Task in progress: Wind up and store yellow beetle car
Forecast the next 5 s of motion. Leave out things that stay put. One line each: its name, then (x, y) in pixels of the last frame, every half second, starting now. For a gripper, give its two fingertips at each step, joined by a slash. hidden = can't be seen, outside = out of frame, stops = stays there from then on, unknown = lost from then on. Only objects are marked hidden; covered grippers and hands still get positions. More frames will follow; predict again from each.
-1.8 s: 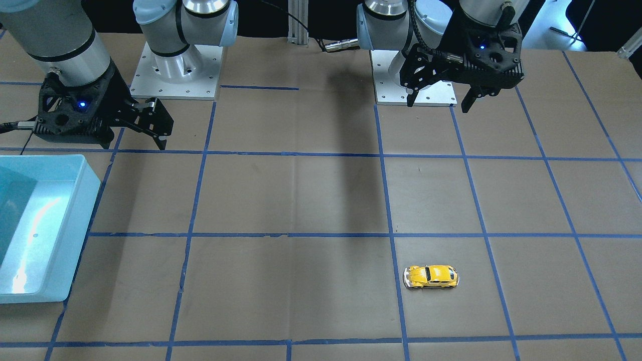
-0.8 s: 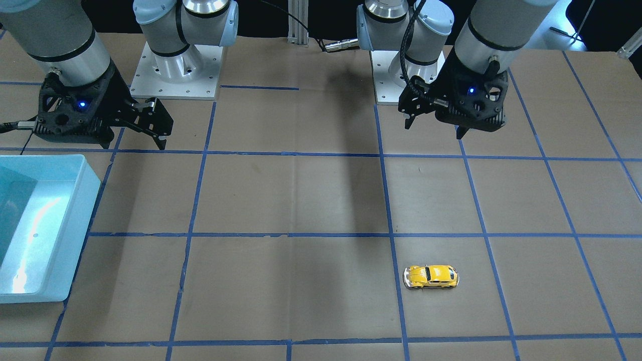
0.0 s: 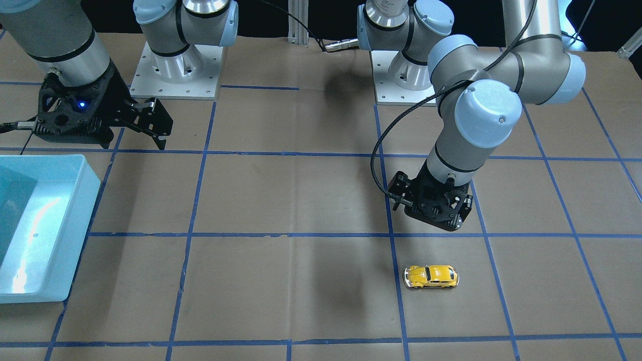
robot's left gripper: (437, 220)/(396, 205) (432, 239)/(400, 212) (437, 261)/(422, 225) (438, 287)/(434, 251) (436, 292)/(431, 255) (435, 291)/(428, 256) (433, 291)/(427, 258) (432, 287)/(427, 264) stops

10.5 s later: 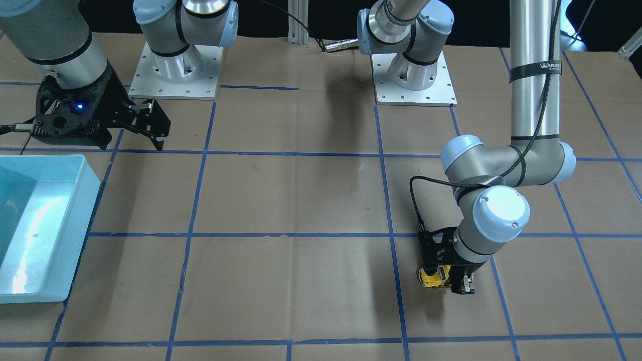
yellow beetle toy car: (445, 276) (449, 275) (452, 275) (456, 275) (460, 276) (463, 276) (464, 276) (465, 276) (467, 276) stops
robot's left gripper: (447, 284)/(443, 266) (453, 284)/(449, 266) (455, 284)/(451, 266) (459, 284)/(454, 266) (463, 284)/(458, 266) (466, 284)/(461, 266) (466, 284)/(461, 266) (467, 284)/(462, 266) (472, 284)/(466, 266) stops

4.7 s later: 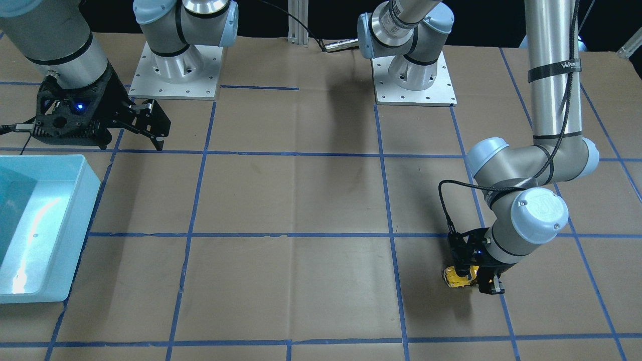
yellow beetle toy car: (470, 276) (471, 276) (472, 276) (475, 275) (478, 274) (479, 274) (481, 274) (483, 274) (486, 273) (488, 273) (491, 273)
robot's left gripper: (472, 284)/(467, 266) (473, 284)/(467, 266) (473, 284)/(468, 266) (480, 283)/(475, 265) (482, 283)/(477, 265) (482, 283)/(477, 265) (482, 283)/(478, 265) (484, 283)/(480, 265) (488, 282)/(484, 264) stops

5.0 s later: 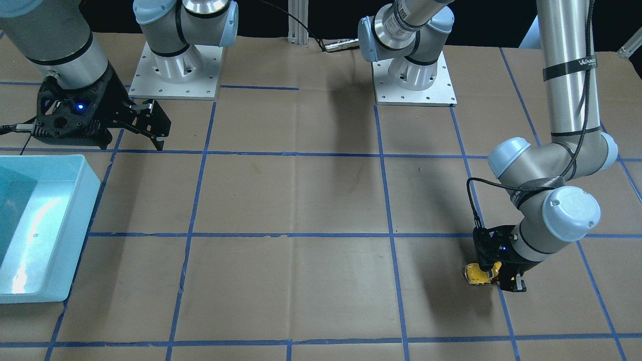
yellow beetle toy car: (491, 273) (494, 272) (497, 272) (498, 272) (499, 272) (503, 271) (506, 270) stops
robot's left gripper: (493, 282)/(489, 264) (497, 281)/(492, 264) (499, 281)/(495, 263) (500, 281)/(496, 263) (500, 281)/(497, 263) (508, 279)/(503, 262) stops

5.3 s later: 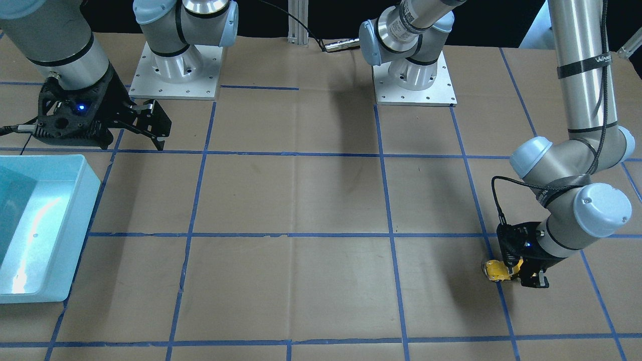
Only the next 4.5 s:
yellow beetle toy car: (510, 270) (513, 269) (517, 268) (520, 267) (523, 266) (524, 265) (515, 265) (493, 267) (459, 268) (413, 270)
robot's left gripper: (512, 279)/(508, 261) (519, 277)/(514, 260) (522, 276)/(517, 259) (523, 276)/(518, 258) (526, 275)/(521, 258) (527, 275)/(522, 257) (529, 276)/(522, 253) (518, 266)/(503, 229) (464, 223)/(437, 189) (438, 162)/(393, 147)

